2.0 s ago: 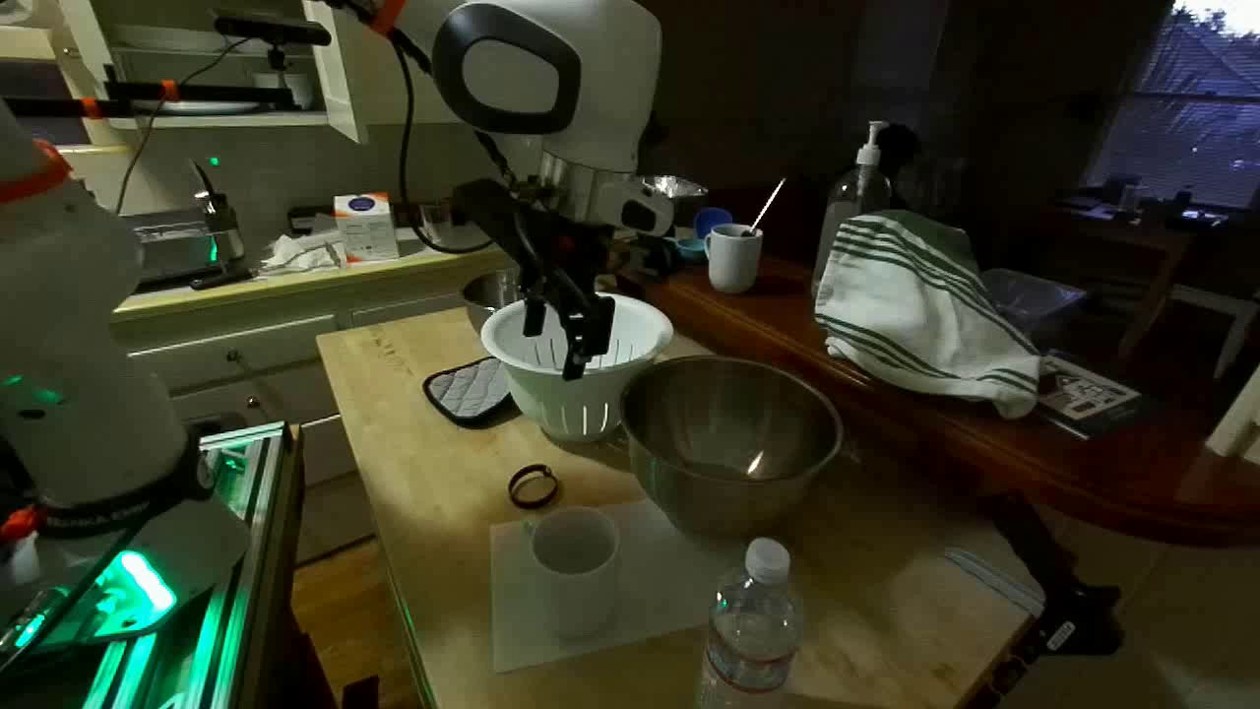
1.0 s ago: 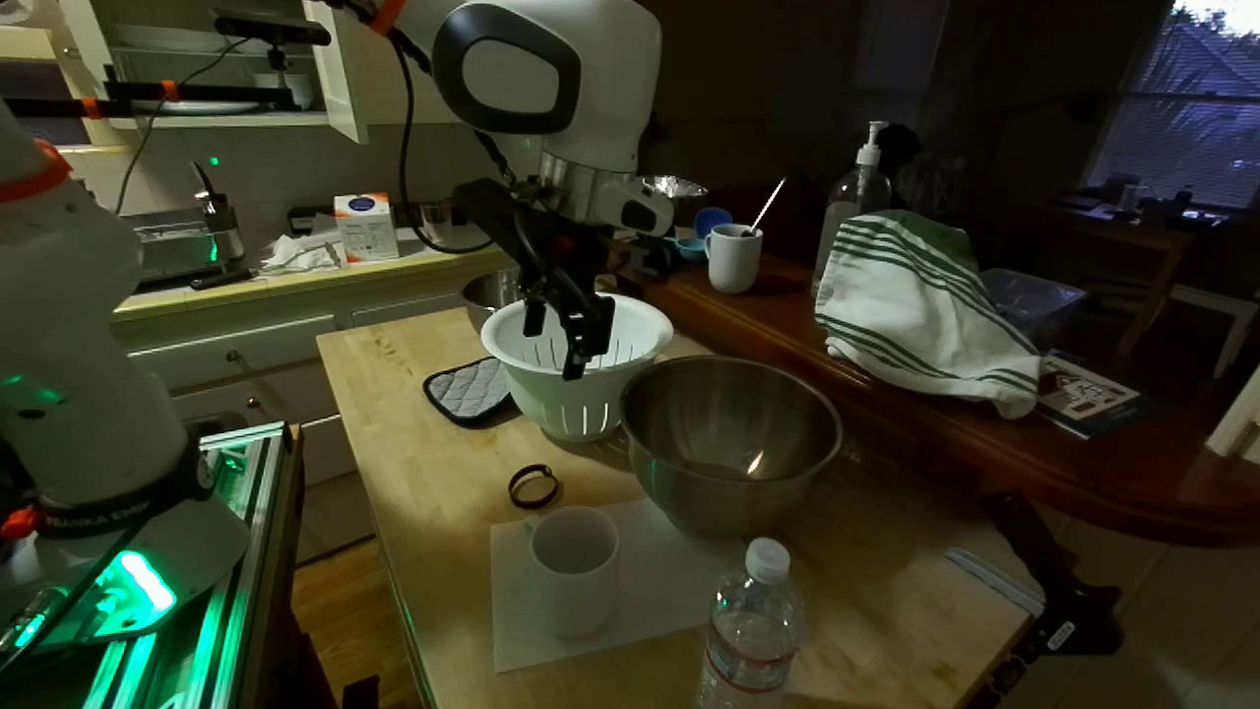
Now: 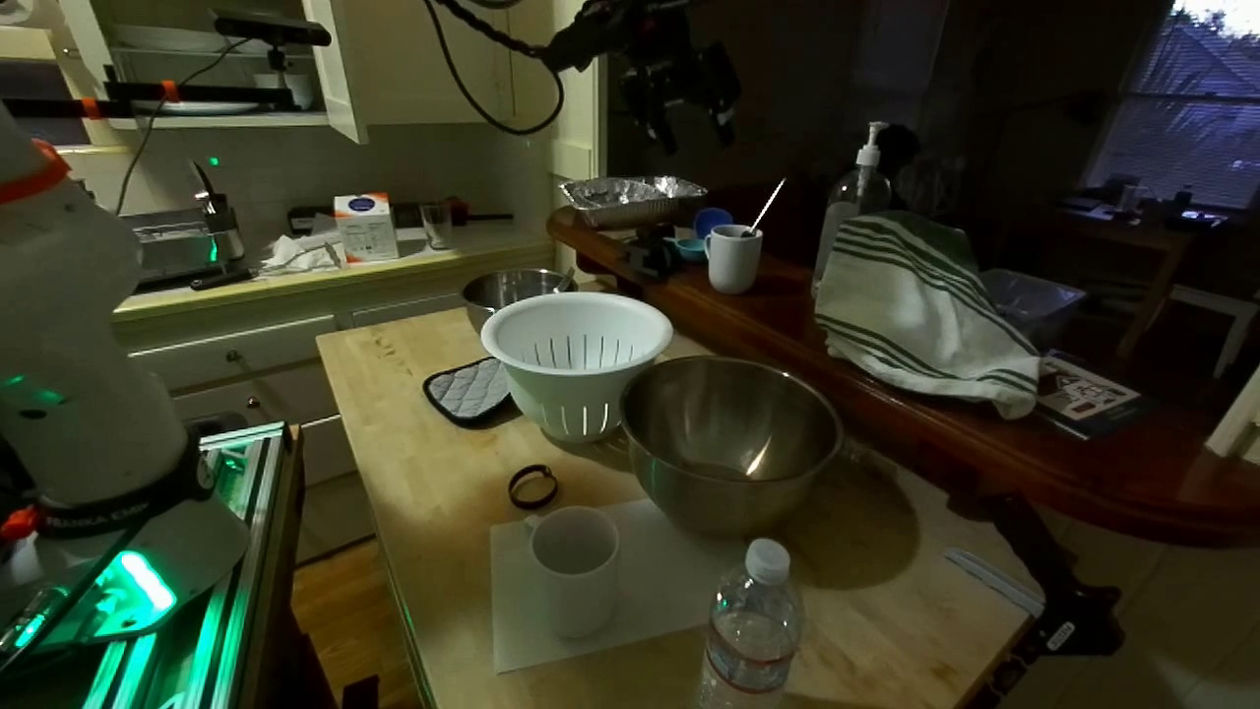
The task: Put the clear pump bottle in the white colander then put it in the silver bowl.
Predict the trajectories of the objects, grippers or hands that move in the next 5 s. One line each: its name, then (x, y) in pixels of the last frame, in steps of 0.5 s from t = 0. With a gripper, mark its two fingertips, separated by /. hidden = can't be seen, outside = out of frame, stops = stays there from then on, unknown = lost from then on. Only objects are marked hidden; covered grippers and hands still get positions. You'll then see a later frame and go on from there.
clear pump bottle: (853, 225) (853, 225) (853, 225) (853, 225) (853, 225) (853, 225) (853, 225) (853, 225) (853, 225) (852, 221) (849, 168)
gripper: (728, 145)/(675, 155) (745, 117)/(692, 131) (835, 15)/(776, 46) (857, 19)/(799, 40) (898, 30)/(839, 45) (910, 100)/(855, 100) (900, 129)/(847, 124) (904, 152)/(851, 146) (893, 150)/(851, 147) (885, 158)/(866, 156) (871, 81)/(851, 83)

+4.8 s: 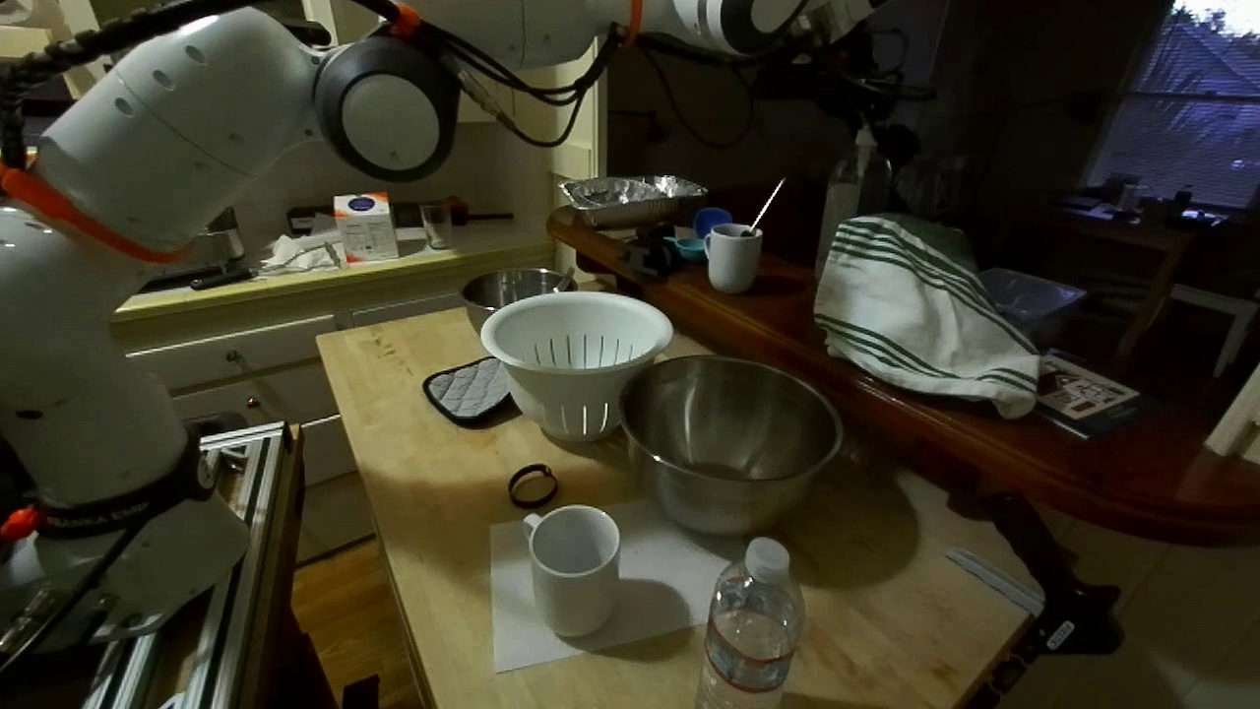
clear pump bottle: (850, 215) (848, 98) (820, 33) (785, 31) (741, 60) (680, 107) (619, 153) (577, 234) (555, 303) (606, 274) (592, 304)
gripper: (881, 136)/(861, 135) outside outside outside outside outside (601, 69)/(607, 64) (480, 190)/(500, 183) (526, 233)/(543, 224) (587, 205)/(591, 197) (570, 259)/(573, 250)

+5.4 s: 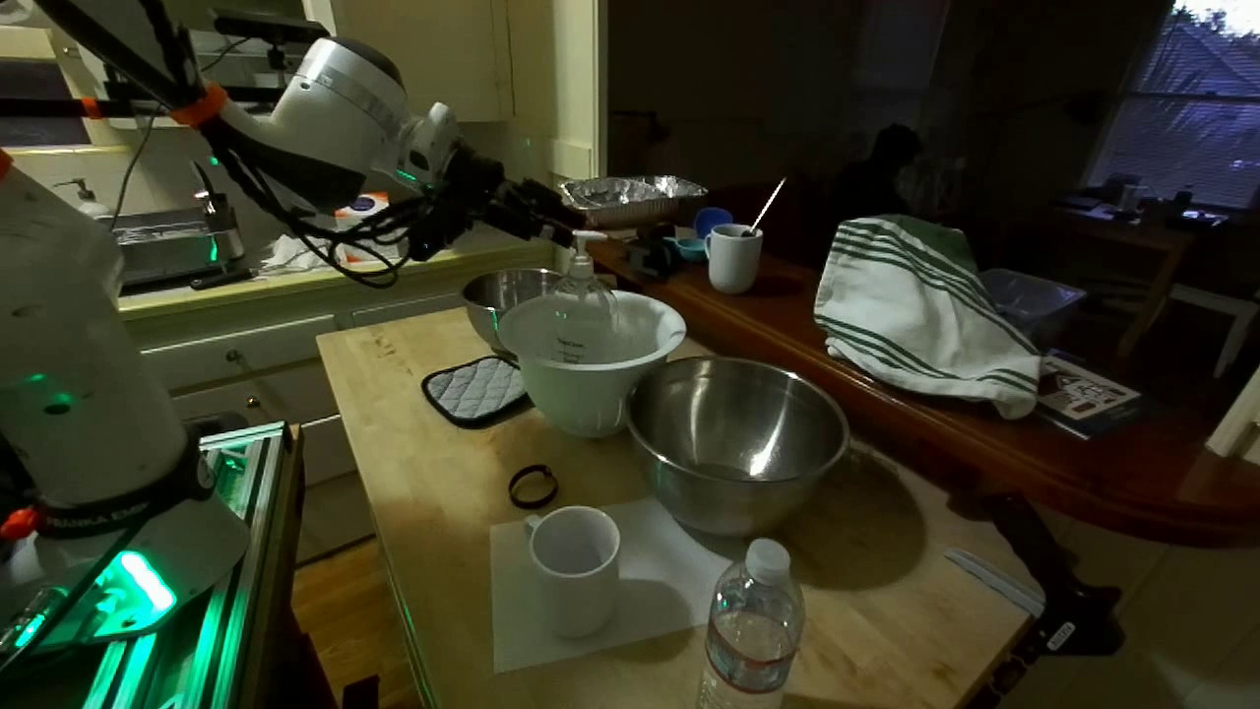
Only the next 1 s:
clear pump bottle: (581, 329) (553, 240) (593, 250)
gripper: (573, 238)/(583, 223) (534, 108)/(540, 101) (590, 125)/(586, 117)

